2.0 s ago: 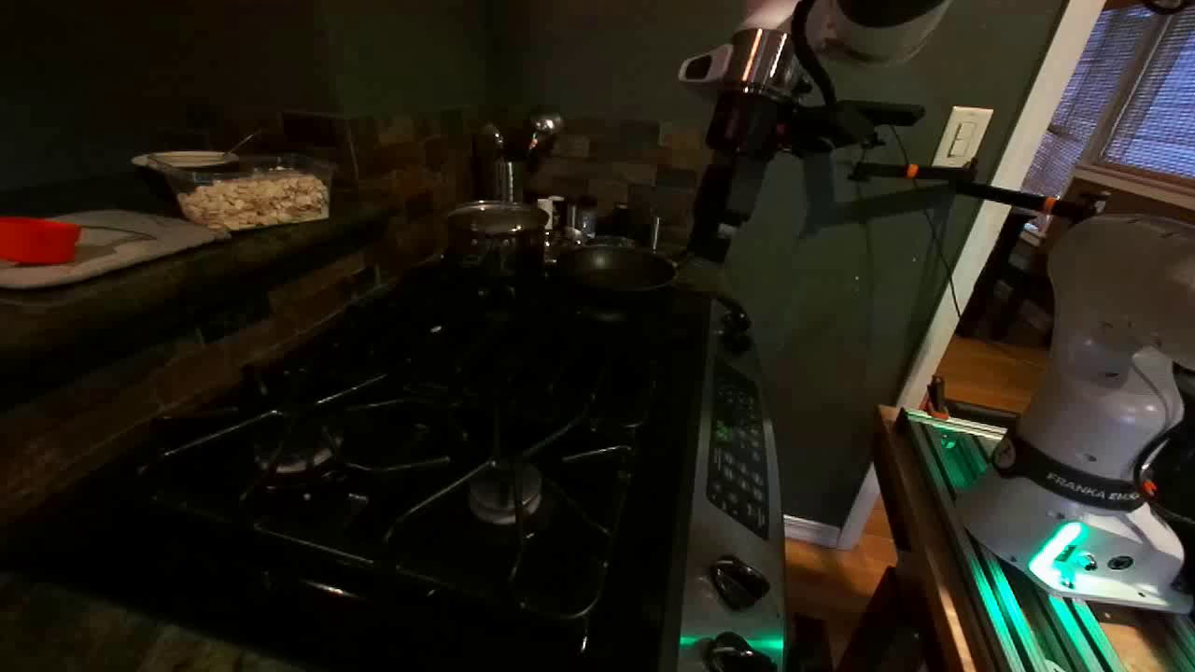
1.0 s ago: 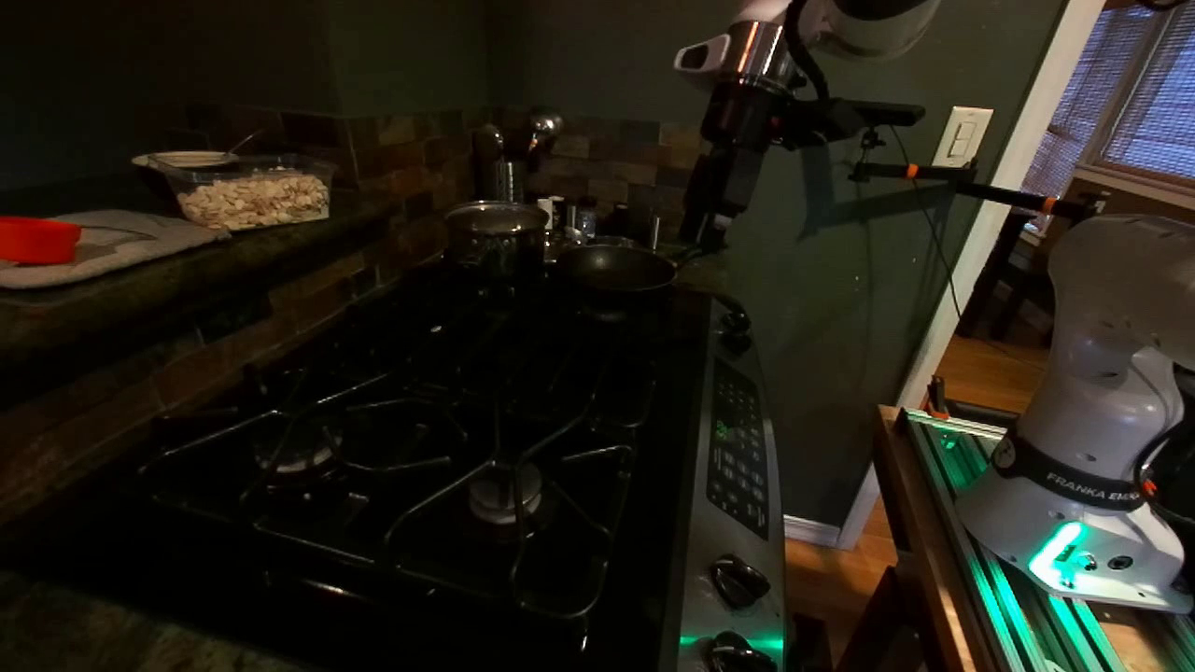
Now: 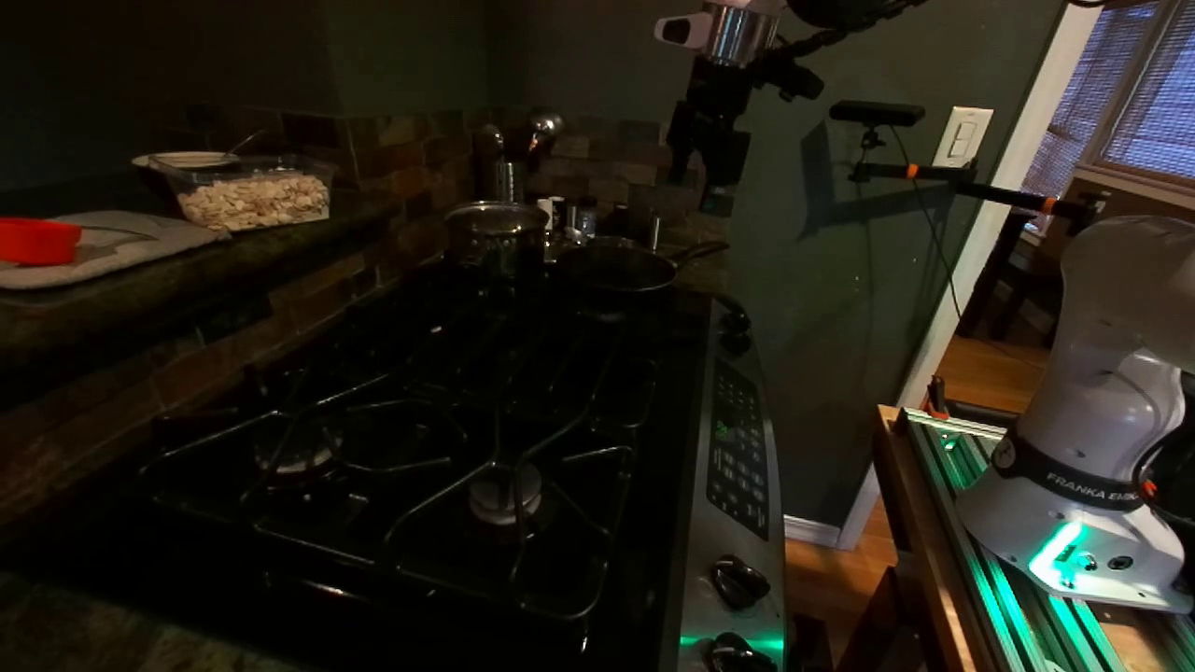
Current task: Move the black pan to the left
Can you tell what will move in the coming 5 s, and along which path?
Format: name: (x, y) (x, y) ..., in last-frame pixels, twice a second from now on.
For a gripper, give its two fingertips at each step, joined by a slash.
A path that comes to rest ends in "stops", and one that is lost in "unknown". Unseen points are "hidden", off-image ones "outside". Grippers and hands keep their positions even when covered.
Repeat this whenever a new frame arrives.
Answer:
gripper: (677, 182)/(706, 208) (695, 178)/(722, 204) (697, 176)/(727, 203) (689, 195)/(722, 220) (680, 220)/(716, 241) (675, 233)/(710, 253) (675, 241)/(707, 261) (671, 245)/(704, 265) (662, 249)/(696, 271) (665, 259)/(686, 272) (665, 261)/(678, 269)

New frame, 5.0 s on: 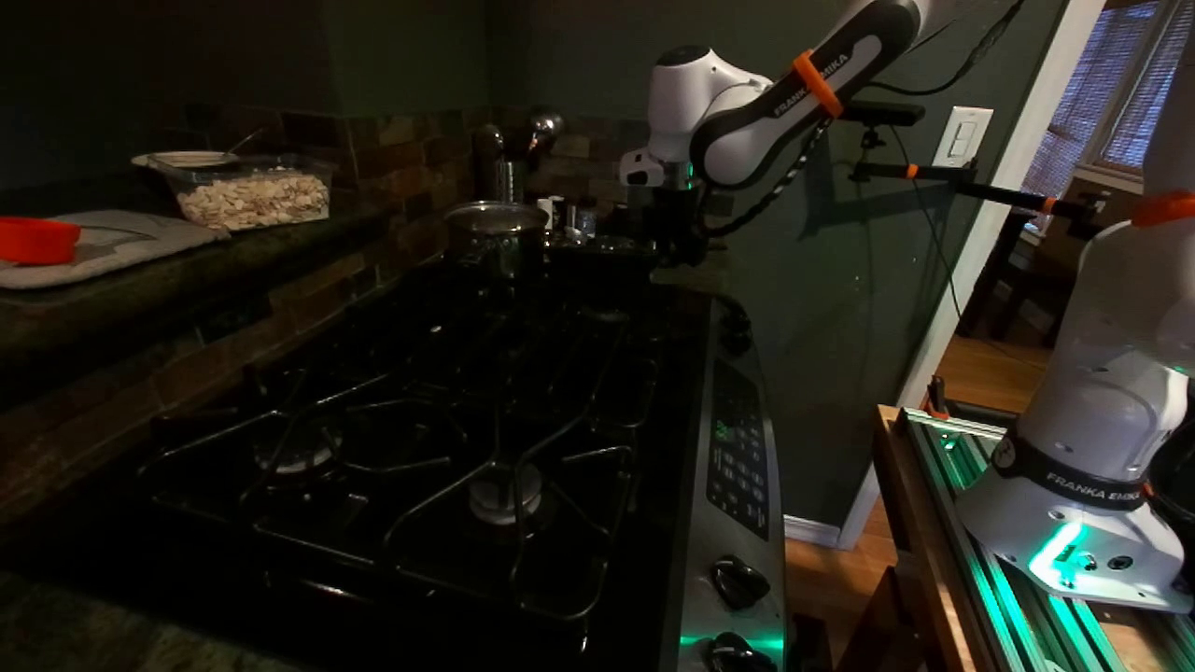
black frying pan: (612, 265) (595, 274) (593, 275) (589, 281) stops
gripper: (665, 261)/(678, 269) (663, 264)/(663, 264) (663, 265)/(663, 265) (661, 269)/(661, 269) (657, 273)/(657, 273) (649, 269)/(666, 277) (640, 261)/(676, 279) (639, 273)/(674, 291) (633, 273)/(664, 290) (626, 269)/(655, 288) (630, 280)/(653, 295)

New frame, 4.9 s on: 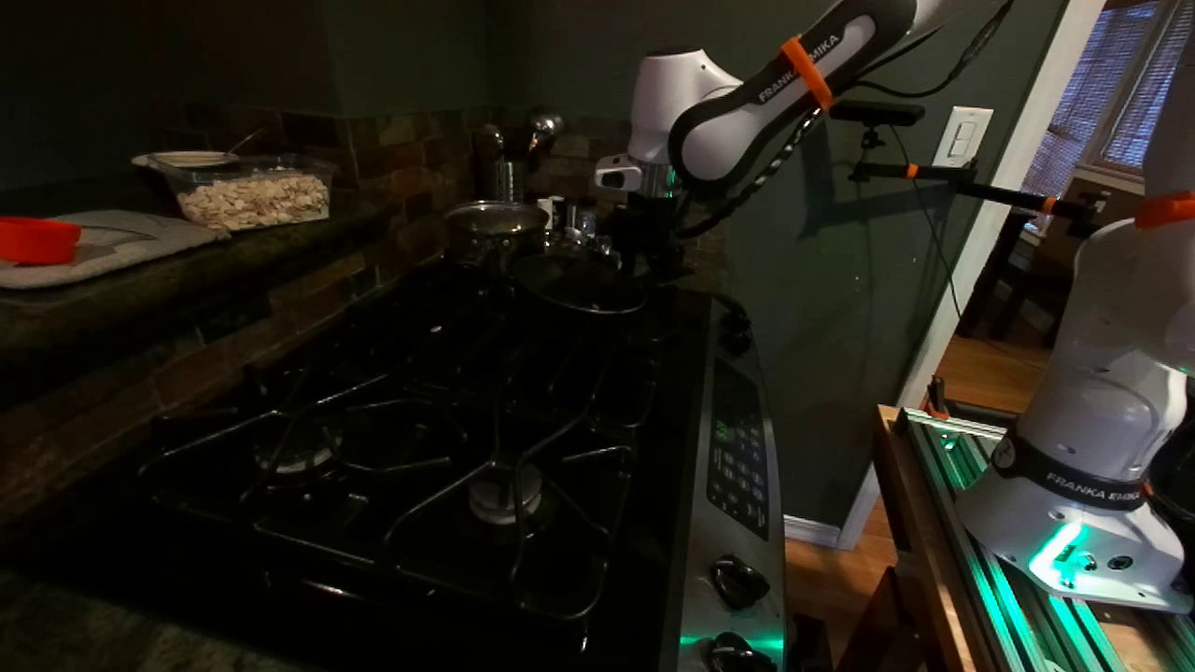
black frying pan: (586, 286) (586, 286) (581, 289) (575, 297) (571, 321) (550, 334) (528, 343) (523, 345) (488, 367) (426, 388) (371, 385)
gripper: (628, 277)/(654, 295) (632, 283)/(649, 294) (626, 275)/(643, 287) (621, 269)/(641, 281) (620, 292)/(642, 304) (614, 307)/(634, 321) (609, 327)/(626, 342) (607, 327)/(624, 341) (575, 343)/(595, 358) (525, 349)/(545, 365) (482, 356)/(498, 374)

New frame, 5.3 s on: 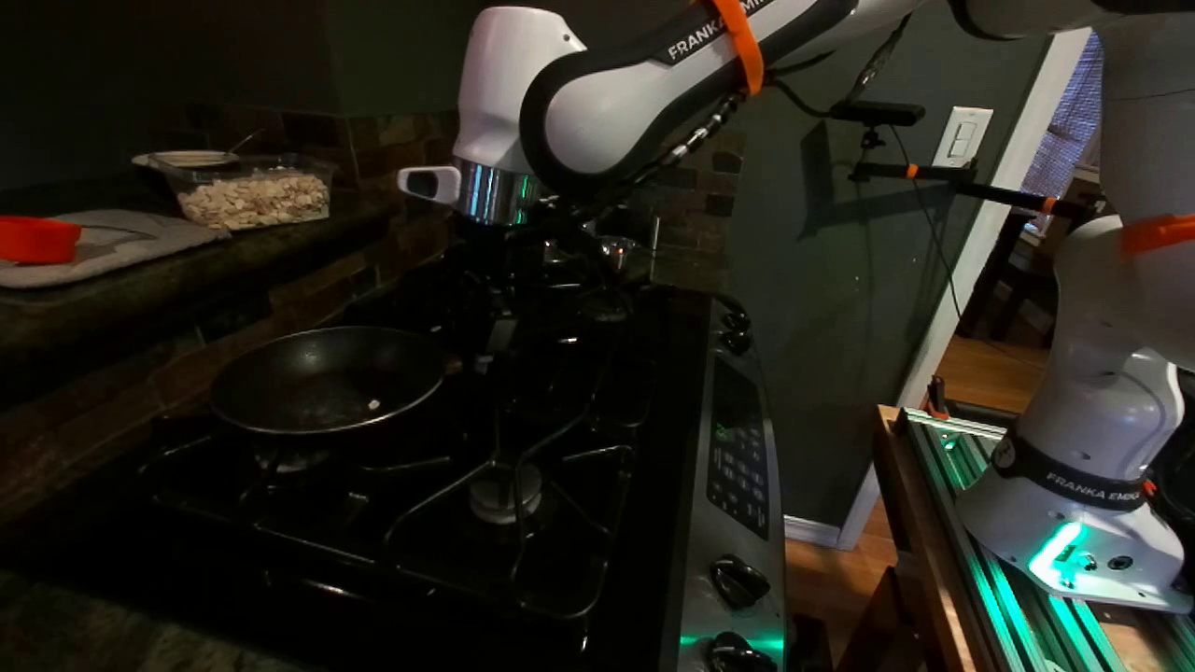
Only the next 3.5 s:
black frying pan: (342, 383) (307, 386) (287, 383) stops
gripper: (464, 357)/(478, 375) (439, 357)/(450, 377) (419, 353)/(427, 374) (412, 347)/(423, 376) (398, 319)/(418, 363) (411, 293)/(440, 335) (464, 256)/(512, 295) (597, 238)/(630, 273)

